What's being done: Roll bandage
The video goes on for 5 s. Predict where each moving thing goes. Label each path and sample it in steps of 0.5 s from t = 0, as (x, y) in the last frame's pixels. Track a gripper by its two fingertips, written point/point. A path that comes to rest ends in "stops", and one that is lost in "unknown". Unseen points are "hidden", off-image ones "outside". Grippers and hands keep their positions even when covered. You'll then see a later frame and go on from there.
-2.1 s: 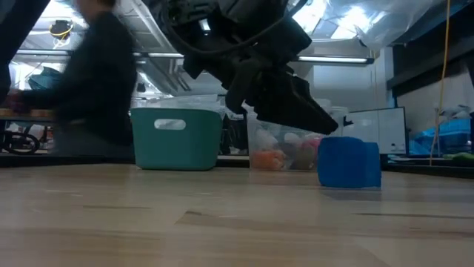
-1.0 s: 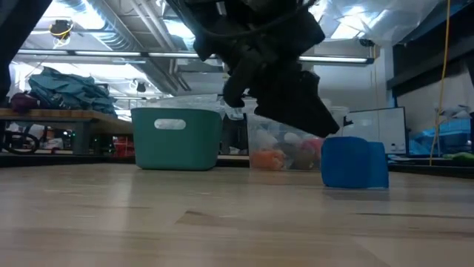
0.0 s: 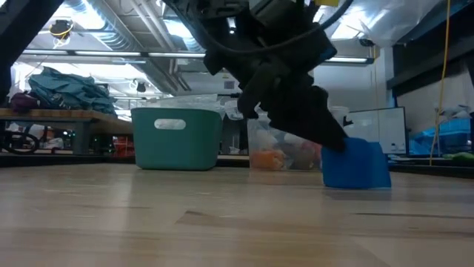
blue bandage roll: (355, 163) (349, 161) (343, 123) (344, 27) (352, 17) (359, 11) (355, 9) (352, 14) (350, 18) (350, 19) (353, 14)
clear zip bag: (381, 9) (385, 10) (385, 10) hidden (408, 16) (409, 34) (420, 58) (420, 40) (420, 29) (420, 20) (421, 10)
robot's left gripper: (346, 147)/(339, 149) (339, 155)/(337, 155) (334, 143)/(334, 143) (338, 3)/(338, 3) outside outside outside outside outside outside outside

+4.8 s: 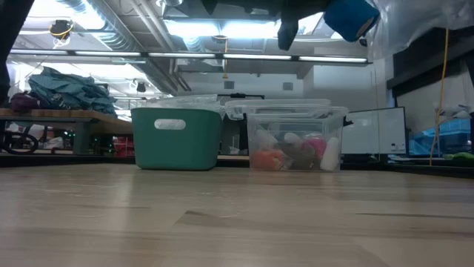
blue bandage roll: (351, 16) (355, 10) (347, 15) (356, 0) (353, 3) hidden hidden hidden hidden hidden hidden
clear zip bag: (421, 11) (421, 7) (416, 9) (422, 0) (422, 0) (416, 3) (410, 2) (404, 0) (400, 0) (400, 0) hidden

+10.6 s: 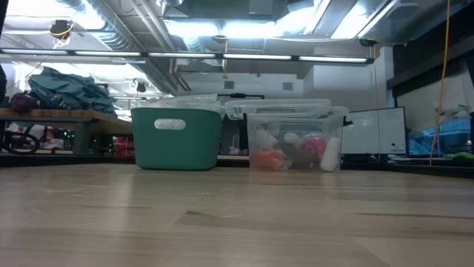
blue bandage roll: hidden (371, 42) (371, 44) (370, 46) (368, 49) (366, 52) (368, 55) (376, 57) (381, 54) stops
clear zip bag: hidden (367, 13) (363, 15) (359, 18) (357, 20) (354, 21) (355, 23) (361, 25) (364, 24) stops
robot's left gripper: outside outside outside outside outside outside outside outside outside (287, 28)/(287, 27) (307, 6)/(309, 1)

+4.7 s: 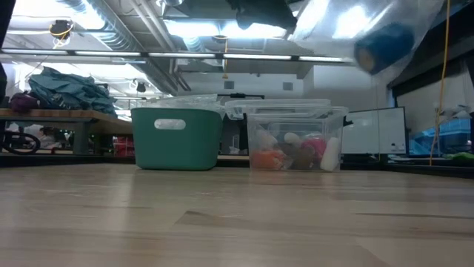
blue bandage roll: (384, 48) (378, 53) (367, 45) (337, 43) (245, 72) (184, 91) (174, 116) (182, 128) (187, 128) stops
clear zip bag: (367, 21) (362, 22) (353, 18) (330, 18) (257, 43) (201, 69) (185, 101) (187, 119) (190, 123) stops
green plastic basket: (177, 139) (177, 139) (177, 139) (177, 139) (177, 139) (177, 139) (180, 138) (187, 138) (194, 138) stops
robot's left gripper: (289, 26)/(289, 26) (310, 1)/outside (316, 0)/outside (314, 7)/(314, 7) (246, 32)/(246, 32) (190, 56)/(190, 56) (159, 96)/(159, 96) (181, 117)/(181, 117) (185, 117)/(186, 117) (191, 96)/(193, 95) (161, 48)/(164, 42)

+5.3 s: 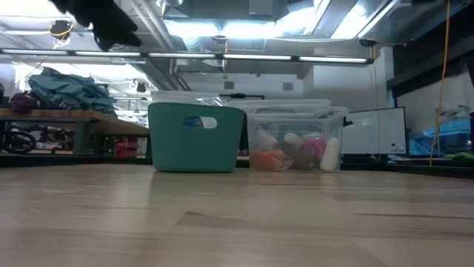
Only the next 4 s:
robot's left gripper: (144, 47)/(140, 35) (151, 72)/(143, 60) (144, 93)/(135, 83) (141, 100)/(131, 94) (139, 108)/(129, 102) (116, 145)/(104, 143) (125, 109)/(114, 103) (126, 67)/(115, 57) (126, 67)/(115, 57)
robot's right gripper: outside (397, 54)/(395, 54) (396, 64)/(393, 64) (410, 60)/(406, 60) stops

